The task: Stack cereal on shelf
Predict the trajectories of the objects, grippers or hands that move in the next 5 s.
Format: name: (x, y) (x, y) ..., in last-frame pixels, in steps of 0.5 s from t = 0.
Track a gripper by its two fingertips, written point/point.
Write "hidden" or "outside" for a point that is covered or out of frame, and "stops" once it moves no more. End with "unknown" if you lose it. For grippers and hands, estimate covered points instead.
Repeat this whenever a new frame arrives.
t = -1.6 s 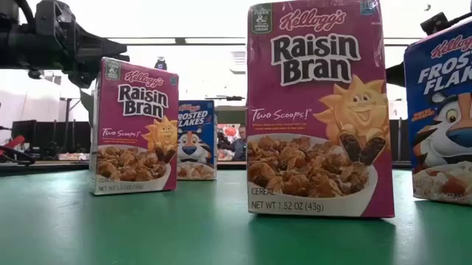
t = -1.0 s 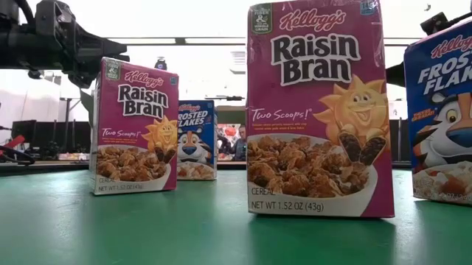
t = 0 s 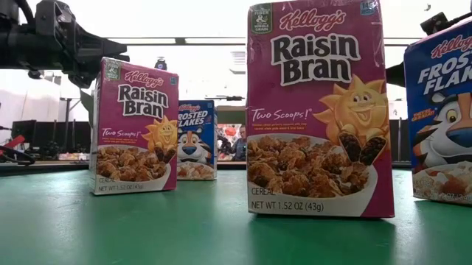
robot's left gripper: (128, 59)/(125, 50) (125, 38)/(122, 27) (117, 14)/outside (123, 15)/outside outside outside outside outside outside stops
robot's right gripper: (368, 87)/(368, 86) (368, 87)/(368, 86) (368, 87)/(368, 86) (369, 87)/(369, 84) (369, 43)/(368, 45) outside outside (303, 13)/(303, 14) (284, 57)/(283, 58) (291, 86)/(290, 87) (290, 93)/(289, 93)

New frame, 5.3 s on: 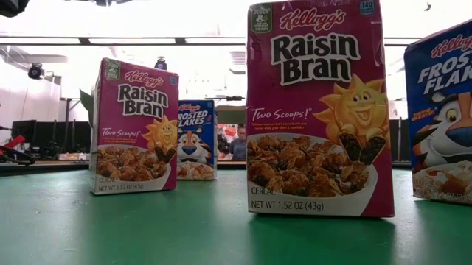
green Apple Jacks cereal box: hidden hidden hidden hidden hidden hidden hidden (249, 57) (236, 64) (226, 76) (224, 85)
robot's right gripper: (286, 93)/(285, 93) (288, 83)/(284, 85) (308, 83)/(300, 90) (313, 102)/(304, 104) (309, 123)/(300, 122) (307, 117)/(300, 117) (293, 93)/(290, 95) (264, 39)/(265, 44) (237, 38)/(241, 41) (229, 61)/(233, 62) (228, 68)/(232, 69)

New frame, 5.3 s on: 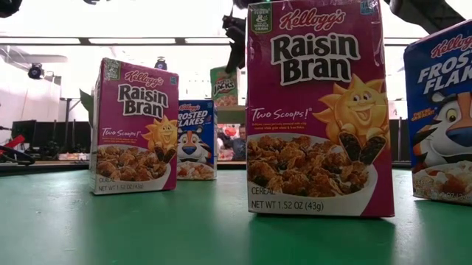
green Apple Jacks cereal box: (224, 87) (224, 87) (224, 87) (224, 87) (215, 88) stops
robot's right gripper: (228, 72)/(232, 73) (228, 55)/(235, 57) (257, 46)/(260, 48) (245, 85)/(245, 85) (230, 86)/(231, 86) (235, 93)/(235, 93) (211, 81)/(211, 81) (208, 89)/(209, 89) (205, 93)/(206, 93) (210, 94)/(210, 94) (218, 94)/(219, 94)

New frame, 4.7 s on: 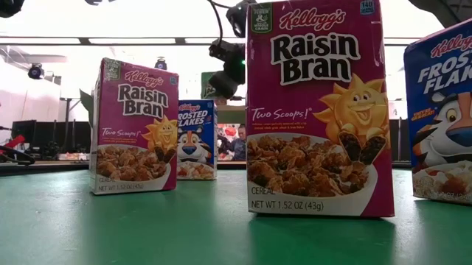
robot's left gripper: outside outside outside outside outside outside stops
robot's right gripper: (218, 94)/(218, 94) (214, 93)/(214, 93) (211, 92)/(211, 92) (216, 78)/(216, 78) (233, 54)/(233, 54) (274, 52)/(274, 52) (314, 67)/(314, 67) (370, 53)/(370, 53) (461, 14)/(449, 34) outside/(467, 58) outside

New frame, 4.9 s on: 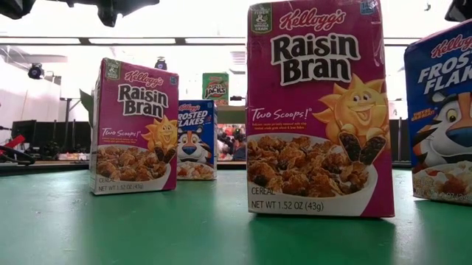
blue Frosted Flakes cereal box: hidden hidden hidden hidden (429, 59) hidden hidden (259, 82) (257, 87) hidden hidden
robot's right gripper: outside outside outside outside (420, 14)/(417, 27) outside/(323, 3) (268, 43)/(271, 45) (257, 74)/(258, 74) (257, 77)/(258, 78) (255, 59)/(258, 61) (251, 53)/(251, 54)

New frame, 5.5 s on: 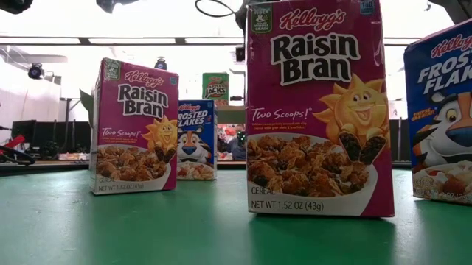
robot's right gripper: (257, 102)/(257, 102) (260, 105)/(260, 105) (262, 106)/(262, 106) (256, 104)/(256, 104) (255, 103)/(255, 103) (255, 104)/(255, 103) (243, 78)/(243, 78) (222, 44)/(222, 44) (208, 79)/(208, 79) (197, 82)/(202, 85) (189, 104)/(198, 103)

